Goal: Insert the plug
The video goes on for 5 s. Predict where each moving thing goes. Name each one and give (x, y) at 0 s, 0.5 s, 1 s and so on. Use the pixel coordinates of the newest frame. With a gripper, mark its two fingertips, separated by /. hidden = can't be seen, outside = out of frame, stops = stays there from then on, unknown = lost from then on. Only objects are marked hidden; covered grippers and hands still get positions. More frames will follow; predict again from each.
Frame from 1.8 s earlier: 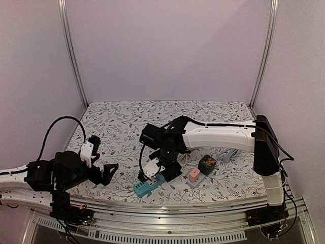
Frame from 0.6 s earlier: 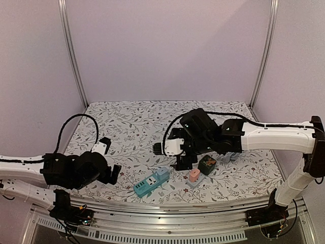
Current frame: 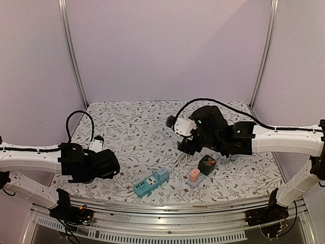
light green plug adapter: hidden hidden (83, 175) (83, 175) hidden hidden hidden (133, 157) (133, 157) hidden hidden
robot's left gripper: (88, 161)/(110, 165) (70, 169)/(91, 164) (67, 171)/(86, 163) (72, 175)/(87, 168) (80, 176)/(91, 172) (93, 170)/(101, 168) (126, 159)/(134, 157) (125, 157)/(144, 153) (119, 158)/(136, 158) (126, 159)/(140, 159) (129, 157)/(138, 156)
robot's right gripper: (179, 141)/(190, 119) (190, 133)/(205, 113) (196, 128)/(212, 109) (196, 128)/(212, 109) (197, 127)/(214, 108) (198, 127)/(215, 108) (198, 127)/(215, 108) (193, 130)/(209, 112) (182, 135)/(199, 119) (184, 138)/(202, 124) (184, 139)/(202, 124)

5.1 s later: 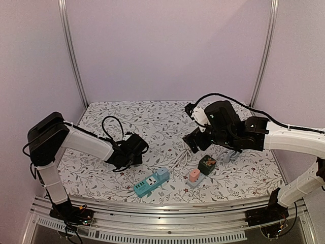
light green plug adapter: hidden hidden (144, 148) (152, 155) (156, 160) (157, 161) (157, 161) (155, 162) (157, 152) (160, 137) (158, 128)
robot's left gripper: (129, 156)/(138, 156) (130, 155)/(138, 155) (136, 150)/(143, 153) (150, 154)/(156, 160) (156, 157)/(161, 165) (157, 156)/(162, 165) (158, 156)/(162, 165) (157, 154)/(164, 168) (144, 142)/(158, 161) (139, 136)/(149, 147) (151, 132)/(154, 138)
robot's right gripper: (184, 139)/(202, 124) (185, 141)/(203, 127) (185, 146)/(202, 132) (170, 150)/(183, 142) (161, 155)/(171, 155) (157, 156)/(165, 158) (158, 158)/(164, 160) (158, 160)/(162, 161) (160, 151)/(164, 151) (163, 137)/(166, 136) (162, 127)/(163, 127)

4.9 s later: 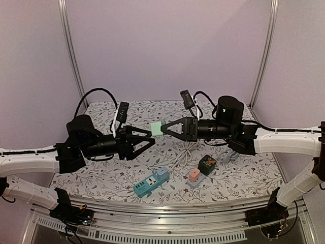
light green plug adapter: (158, 129) (160, 127) (162, 128) (162, 130) (163, 129) (158, 129) (140, 132) (136, 145) (143, 161) (146, 169) (150, 175)
robot's left gripper: (151, 133)/(154, 140) (152, 128)/(154, 133) (159, 130)/(160, 133) (160, 129)/(161, 131) (162, 128)/(162, 129) (158, 128)/(158, 129) (137, 131)/(139, 132) (133, 144)/(136, 146) (140, 160)/(144, 163) (145, 169)/(149, 173) (148, 173)/(152, 177)
robot's right gripper: (162, 129)/(163, 128) (163, 126)/(163, 126) (166, 127)/(166, 127) (166, 131)/(166, 130) (167, 130)/(167, 129) (170, 136)/(179, 130) (182, 127)/(197, 120) (182, 137)/(196, 127) (197, 140)/(212, 128) (210, 136)/(226, 123) (211, 137)/(228, 124)

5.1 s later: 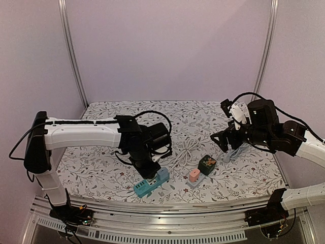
robot's left gripper: (149, 174)/(152, 178) (150, 178)/(153, 182) (150, 178)/(154, 182) (151, 179)/(155, 183) (151, 179)/(155, 183) (146, 172)/(157, 186) (139, 152)/(154, 170) (107, 131)/(127, 140) (85, 129)/(105, 133) (75, 130)/(93, 131) (75, 127)/(91, 126)
robot's right gripper: (211, 137)/(228, 124) (212, 137)/(229, 125) (212, 138)/(228, 125) (211, 138)/(228, 126) (210, 140)/(227, 127) (210, 140)/(227, 127) (209, 139)/(226, 127) (209, 140)/(225, 127) (212, 133)/(229, 122) (218, 132)/(236, 123) (224, 126)/(243, 119)

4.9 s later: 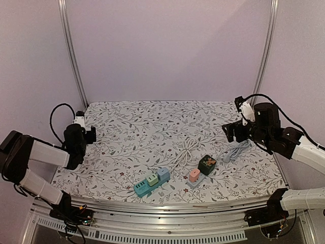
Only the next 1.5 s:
robot's right gripper: (223, 127)/(242, 119) (240, 127)/(258, 125) (247, 129)/(264, 130) (246, 126)/(262, 128)

